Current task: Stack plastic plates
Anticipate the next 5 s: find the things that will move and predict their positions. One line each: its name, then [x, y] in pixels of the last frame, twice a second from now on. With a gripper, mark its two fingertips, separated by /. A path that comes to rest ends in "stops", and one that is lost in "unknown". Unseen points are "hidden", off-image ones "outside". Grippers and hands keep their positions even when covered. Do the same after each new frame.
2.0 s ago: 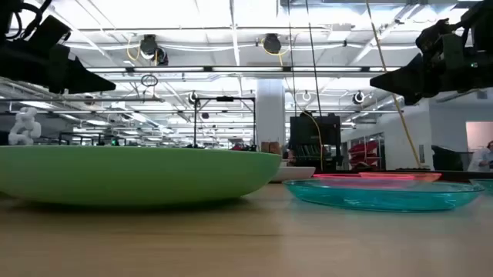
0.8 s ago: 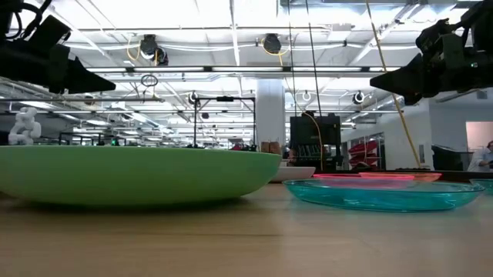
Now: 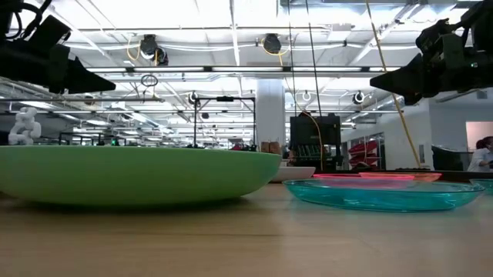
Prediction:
robot's left gripper: [114, 86]/[115, 86] [114, 86]/[115, 86] [116, 74]/[116, 73] [116, 69]/[117, 67] [123, 51]/[123, 48] [135, 93]/[136, 90] [133, 116]/[135, 115] [141, 134]/[143, 133] [137, 140]/[152, 136] [140, 164]/[156, 162] [140, 172]/[151, 171]
robot's right gripper: [372, 89]/[372, 89] [372, 88]/[372, 88] [371, 61]/[371, 61] [366, 44]/[366, 44] [351, 36]/[351, 36] [341, 39]/[341, 39] [341, 37]/[341, 37] [341, 39]/[341, 39] [341, 38]/[342, 41] stops

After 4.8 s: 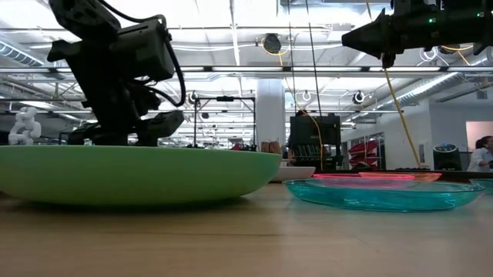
dark green plate: hidden hidden hidden hidden [92, 112] [134, 66] [150, 93] [144, 102] [141, 120] [139, 138] [136, 152]
robot's left gripper: [138, 171]/[154, 170] [141, 171]/[147, 171] [136, 170]/[139, 170] [132, 144]/[133, 144] [141, 109]/[142, 109] [158, 46]/[158, 46] [126, 57]/[125, 57] [122, 70]/[117, 68] [124, 78]/[96, 69] [147, 39]/[130, 43] [157, 59]/[152, 65]
robot's right gripper: [342, 36]/[342, 39] [342, 35]/[342, 38] [342, 36]/[342, 39] [342, 36]/[342, 40] [342, 37]/[342, 40] [342, 37]/[342, 40] [342, 37]/[342, 40] [342, 38]/[342, 41] [342, 39]/[342, 42] [339, 41]/[339, 45] [309, 51]/[310, 55]

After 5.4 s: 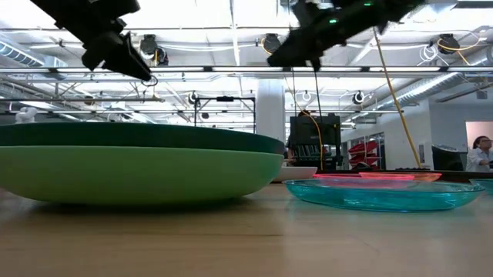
opaque orange plate: hidden hidden hidden hidden hidden hidden [199, 127] [194, 116] [190, 105] hidden hidden
robot's left gripper: [149, 72]/[149, 78] [130, 72]/[134, 79] [123, 79]/[127, 85] [123, 76]/[127, 82] [123, 76]/[128, 82] [123, 76]/[128, 82] [125, 73]/[130, 78] [127, 63]/[132, 66] [131, 48]/[135, 48] [134, 38]/[138, 36] [139, 29]/[142, 26]
robot's right gripper: [267, 61]/[269, 64] [230, 86]/[232, 87] [196, 111]/[201, 111] [188, 151]/[193, 150] [192, 167]/[197, 166] [193, 171]/[195, 170] [192, 133]/[192, 133] [207, 88]/[207, 88] [197, 104]/[197, 104] [204, 110]/[204, 110] [198, 94]/[195, 98]

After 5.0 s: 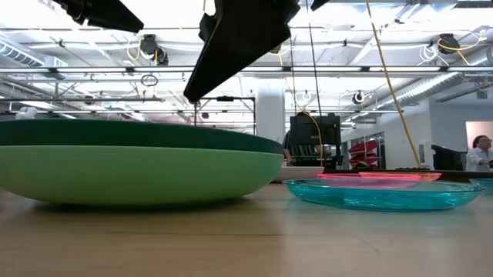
off-white plate: [285, 174] [285, 174] [285, 174] [285, 174] [285, 174] [284, 172] [276, 164] [245, 129] [208, 85] [192, 89] [185, 118]
robot's right gripper: [198, 94]/[195, 98] [213, 54]/[210, 61] [237, 46]/[234, 49] [257, 90]/[254, 89] [272, 143]/[273, 142] [275, 175]/[276, 173] [273, 170]/[273, 170] [240, 119]/[240, 119] [215, 61]/[215, 61] [210, 63]/[210, 63] [209, 93]/[207, 94]

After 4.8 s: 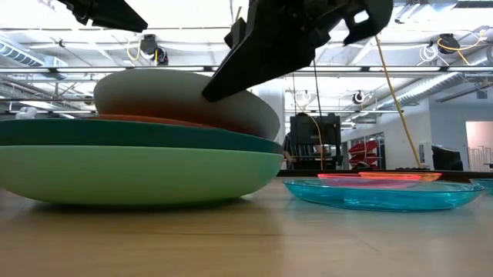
off-white plate: [187, 109] [181, 131] [179, 139] stops
robot's left gripper: [142, 29]/[146, 26] [142, 30]/[147, 26] [134, 52]/[134, 40] [4, 111]/outside outside [11, 141]/outside [6, 164]/outside [7, 166]/outside [8, 166]/outside [16, 167]/outside [12, 170]/outside
robot's right gripper: [210, 95]/[209, 96] [210, 94]/[206, 96] [261, 48]/[251, 54] [307, 64]/[292, 68] [297, 27]/[290, 30] [290, 17]/[287, 19] [293, 14]/[288, 18] stops

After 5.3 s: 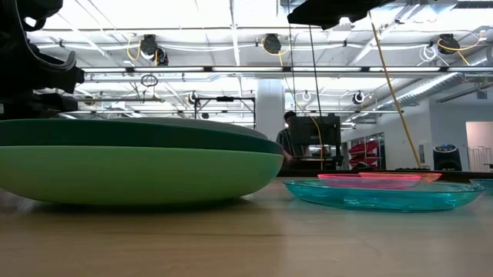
robot's left gripper: [12, 170]/outside [7, 170]/outside [22, 162]/[16, 164] [35, 157]/[30, 158] [39, 153]/[32, 153] [32, 153]/[25, 154] [32, 153]/[26, 154] [49, 152]/[22, 155] [41, 166]/[9, 169] [37, 180]/[6, 185] [29, 177]/[23, 179]

